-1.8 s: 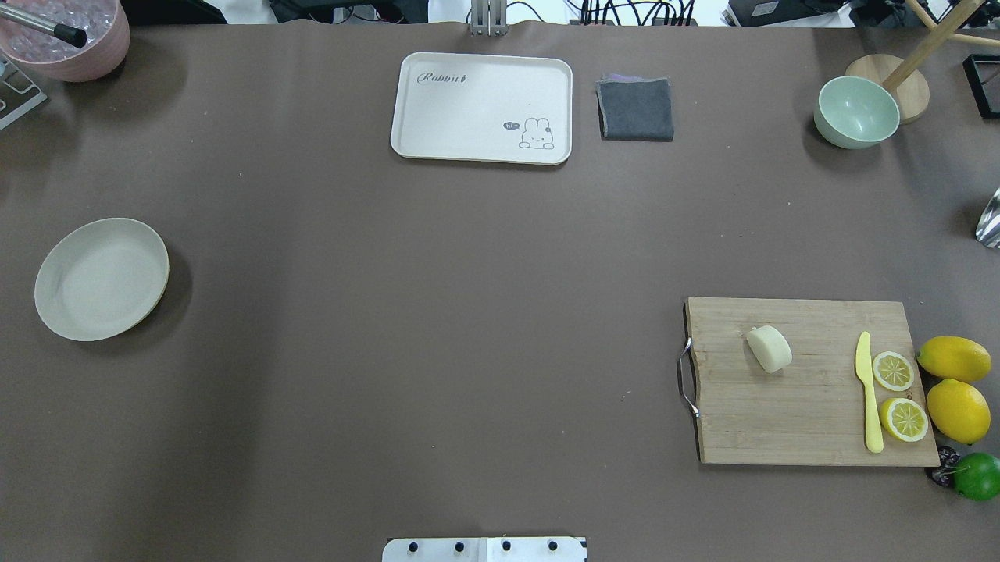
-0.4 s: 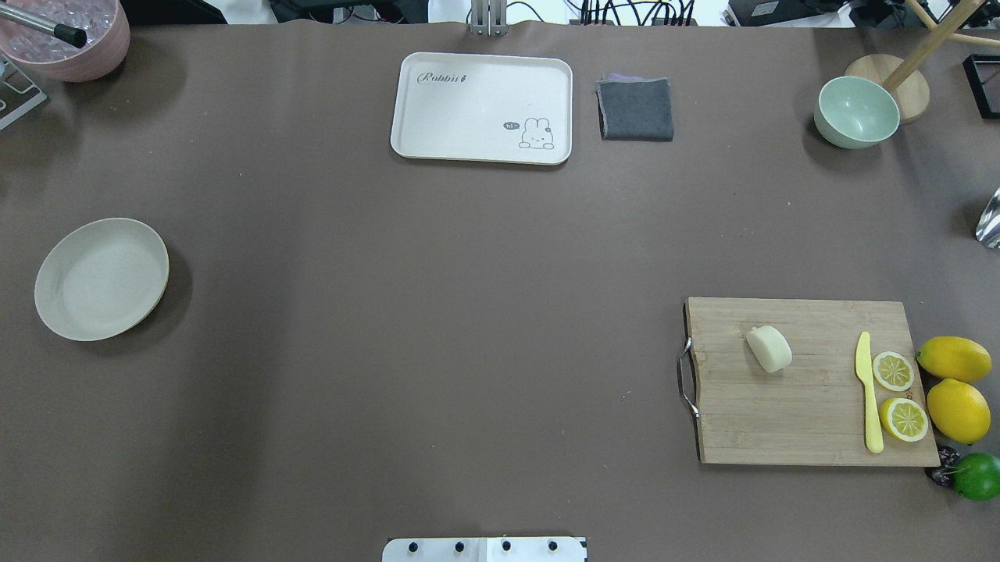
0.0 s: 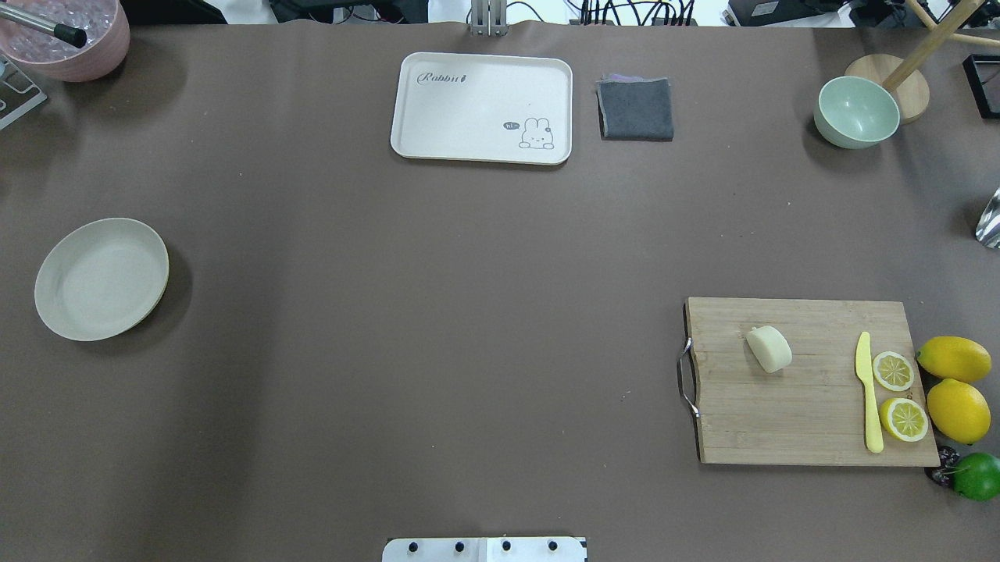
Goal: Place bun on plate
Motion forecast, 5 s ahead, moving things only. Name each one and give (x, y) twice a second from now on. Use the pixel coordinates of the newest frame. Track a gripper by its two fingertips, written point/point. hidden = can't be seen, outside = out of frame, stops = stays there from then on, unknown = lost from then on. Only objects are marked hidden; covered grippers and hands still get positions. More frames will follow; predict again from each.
round cream plate: (102, 279) (102, 279) (102, 279) (102, 279) (102, 279) (102, 279) (106, 279) (135, 264) (266, 252) (397, 263) (469, 293)
robot's left gripper: outside outside outside outside/(12, 283) (2, 277)/(52, 277) (24, 270)/(66, 270) (39, 270)/(63, 269) (65, 262)/(66, 261) (165, 243)/(166, 242) (346, 277)/(348, 277) (404, 310)/(405, 309)
robot's right gripper: outside outside outside outside outside outside outside outside outside (877, 268)/(920, 253) (776, 299)/(816, 284)

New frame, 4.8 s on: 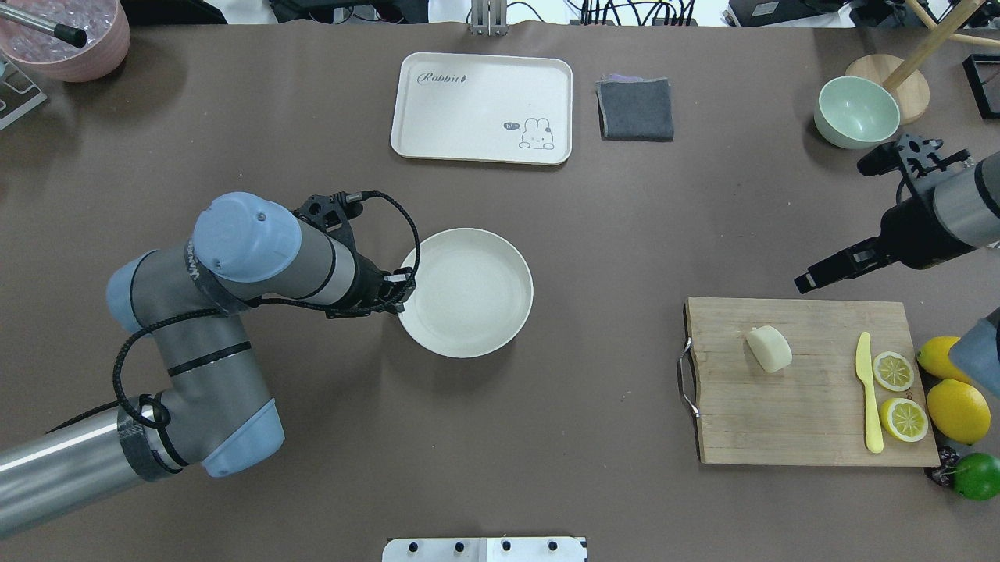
white steamed bun: (769, 348) (769, 348) (769, 348) (769, 348) (769, 340) (727, 323) (597, 307) (510, 305) (489, 311) stops
robot's left gripper: (395, 305)/(396, 304) (414, 310)/(416, 310) (407, 313)/(431, 305) (397, 315)/(438, 301) (396, 314)/(437, 300) (394, 312)/(436, 297) (343, 304)/(386, 292) (252, 316)/(299, 312) (244, 316)/(294, 314) (245, 317)/(295, 314) (234, 307)/(285, 304)
robot's right gripper: (801, 286)/(841, 272) (751, 324)/(792, 303) (754, 347)/(794, 325) (749, 354)/(784, 335) (762, 338)/(771, 333) (729, 315)/(734, 313) (593, 300)/(599, 298) (502, 296)/(508, 295) (485, 306)/(497, 305) (477, 305)/(505, 302) (461, 296)/(518, 291)

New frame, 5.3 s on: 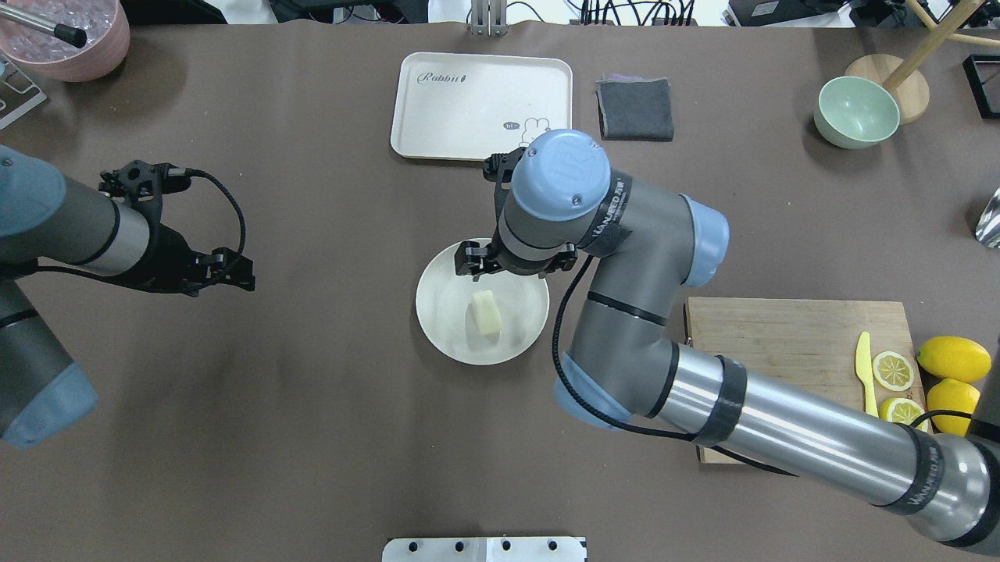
robot's left gripper: (196, 288)/(248, 284) (5, 243)/(57, 252) outside outside outside outside outside outside stops
robot's right gripper: (481, 275)/(540, 272) (673, 238)/(729, 226) (932, 235)/(981, 209) outside outside outside outside outside stops

